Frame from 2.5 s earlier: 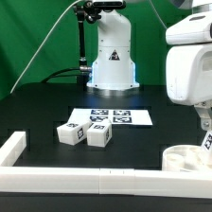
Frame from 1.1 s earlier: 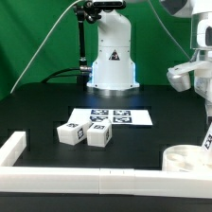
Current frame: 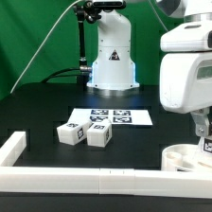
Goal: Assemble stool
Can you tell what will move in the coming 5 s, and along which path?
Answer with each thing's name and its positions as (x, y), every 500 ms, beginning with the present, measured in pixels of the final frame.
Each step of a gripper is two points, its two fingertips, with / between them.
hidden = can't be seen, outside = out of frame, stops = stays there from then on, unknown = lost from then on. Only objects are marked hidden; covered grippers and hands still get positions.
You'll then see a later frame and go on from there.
white stool leg: (206, 146) (207, 145) (208, 145) (206, 144) (203, 143) (205, 141) stops
gripper: (207, 135)/outside (204, 134)/outside (203, 134)/outside (202, 133)/outside (205, 132)/outside (210, 130)/outside outside outside (206, 116)/outside (207, 116)/outside (207, 118)/outside

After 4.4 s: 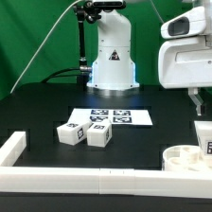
gripper: (208, 115)/outside (206, 118)/outside outside outside outside outside/(207, 119) outside/(205, 125) outside/(210, 129) outside (210, 134)/outside (210, 132)/outside

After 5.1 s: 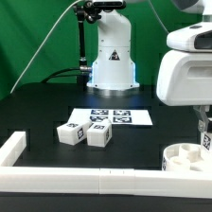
white stool leg: (209, 142) (210, 143) (210, 143) (210, 144) (209, 144) (210, 146) (210, 147) (208, 146) stops
gripper: (210, 132)/outside (205, 132)/outside (208, 131)/outside (210, 130)/outside outside outside outside outside outside/(209, 125) (210, 113)/(202, 122) (183, 121)/(187, 128)

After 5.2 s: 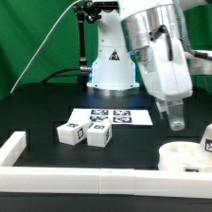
gripper: (165, 122)/(173, 128) (157, 124)/(173, 128) (133, 127)/(171, 127) (125, 130)/(167, 129) (75, 133)/(112, 133) (66, 134)/(101, 136) (64, 133)/(97, 136) (74, 132)/(105, 134) (74, 127)/(104, 131) (72, 128)/(101, 132) (80, 133)/(110, 137)

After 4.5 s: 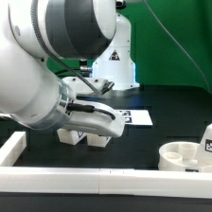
white stool leg: (100, 133) (100, 133) (100, 133) (100, 133) (99, 134) (102, 128) (120, 119) (124, 121) (134, 121) (148, 116) (160, 115)
white stool leg: (74, 132) (74, 130) (74, 128) (75, 127) hidden (75, 127) stops
gripper: (72, 128)/(101, 132) (80, 133)/(110, 137) (80, 134)/(110, 138) (84, 138)/(113, 142) (90, 140)/(104, 143) (93, 132)/(109, 134) (110, 123)/(127, 126) (111, 123)/(129, 126) (122, 114)/(141, 115) (133, 113)/(156, 114) (149, 108)/(173, 107)

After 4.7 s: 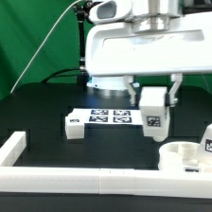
white stool leg: (155, 113) (164, 116) (173, 119) (175, 122) (174, 125) (176, 130) stops
gripper: (144, 105)/(168, 105) (156, 109)/(180, 109) (164, 107)/(188, 107) (167, 109)/(189, 110) (165, 112)/(187, 113) (167, 116)/(189, 117) (166, 120)/(188, 121) stops

